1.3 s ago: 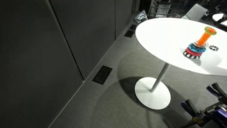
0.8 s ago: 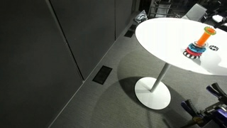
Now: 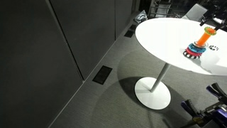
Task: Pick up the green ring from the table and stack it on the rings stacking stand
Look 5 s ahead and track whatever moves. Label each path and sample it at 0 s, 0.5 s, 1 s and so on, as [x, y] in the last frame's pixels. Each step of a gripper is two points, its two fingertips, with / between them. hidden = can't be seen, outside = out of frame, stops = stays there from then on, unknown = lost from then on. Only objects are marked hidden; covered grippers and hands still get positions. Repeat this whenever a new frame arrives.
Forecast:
green ring: [210, 31] [209, 31] [209, 31] [208, 31] [208, 30] [208, 29] [204, 34] [199, 41] stops
gripper: [213, 31]/[200, 26] [208, 32]/[201, 30] [208, 32]/[200, 30] [208, 32]/[199, 30] [210, 31]/[200, 29] [210, 31]/[201, 29] [208, 32]/[199, 30] [214, 32]/[198, 29] [217, 31]/[200, 29] [224, 30]/[207, 29] outside/[215, 28]

